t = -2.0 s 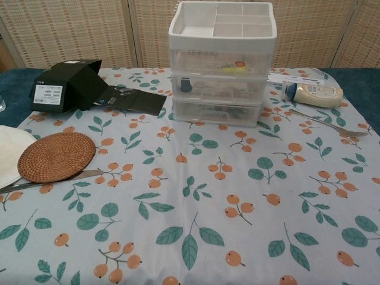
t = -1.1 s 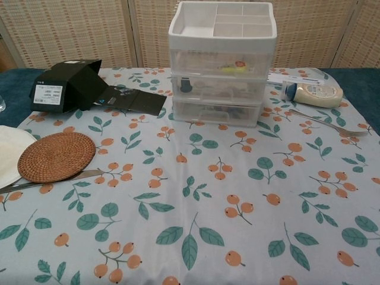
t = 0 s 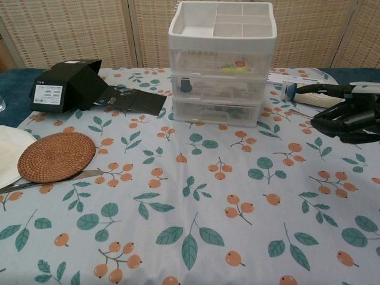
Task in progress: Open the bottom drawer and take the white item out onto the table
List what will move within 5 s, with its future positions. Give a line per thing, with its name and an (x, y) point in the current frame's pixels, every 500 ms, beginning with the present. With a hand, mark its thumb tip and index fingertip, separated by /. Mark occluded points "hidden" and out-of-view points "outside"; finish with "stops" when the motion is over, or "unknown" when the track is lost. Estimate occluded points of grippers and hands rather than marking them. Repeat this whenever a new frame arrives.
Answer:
robot hand: (312, 122)/(297, 90) (279, 121)/(269, 96) (256, 118)/(251, 99) (240, 122)/(237, 107) (223, 115)/(222, 101) (210, 111)/(212, 99) (209, 111)/(210, 99) (207, 109)/(208, 97) (205, 109)/(203, 97) (204, 112)/(201, 100) (209, 121)/(203, 106)

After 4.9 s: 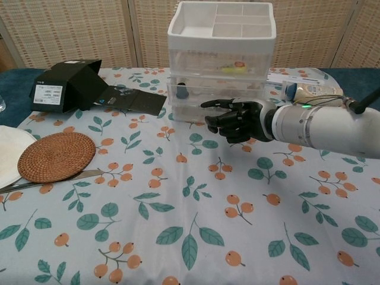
clear plastic drawer: (217, 93) (217, 93) (217, 93) (217, 93) (217, 100) (218, 109) (220, 115) stops
small round white item: hidden hidden hidden hidden (195, 97) (195, 107) (196, 114) stops
robot hand: (206, 119)/(201, 105) (220, 128)/(210, 109) (244, 99)/(231, 75) (249, 102)/(239, 82) (246, 111)/(233, 103) (252, 120)/(236, 114) (258, 127)/(240, 121) (264, 119)/(244, 93) (257, 99)/(231, 65) (243, 99)/(210, 73) (234, 102)/(203, 86)

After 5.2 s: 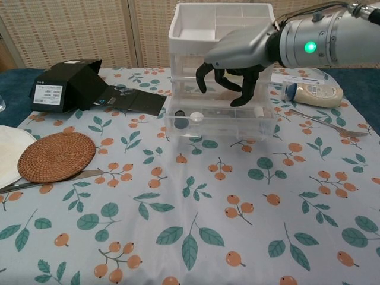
small round white item: (197, 116) (197, 116) (197, 116) (197, 116) (197, 117) (199, 117) (202, 115) (204, 109) (216, 93) (243, 138) (247, 168)
robot hand: (232, 105)/(204, 92) (222, 113)/(197, 102) (215, 116)/(192, 106) (210, 120)/(189, 111) (207, 122)/(188, 114) (207, 122)/(192, 115) (209, 120)/(196, 113) (211, 113)/(198, 106) (223, 97)/(208, 88) (252, 144)/(235, 135) (254, 173)/(237, 165)

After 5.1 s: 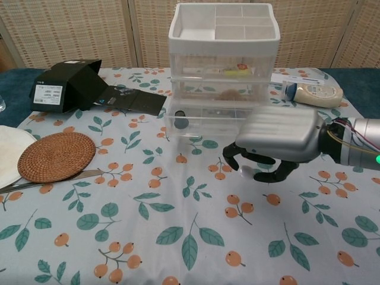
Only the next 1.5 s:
small round white item: (247, 172) (246, 187) stops
robot hand: (255, 177)/(237, 169) (256, 184)/(220, 168) (289, 129)/(251, 103) outside

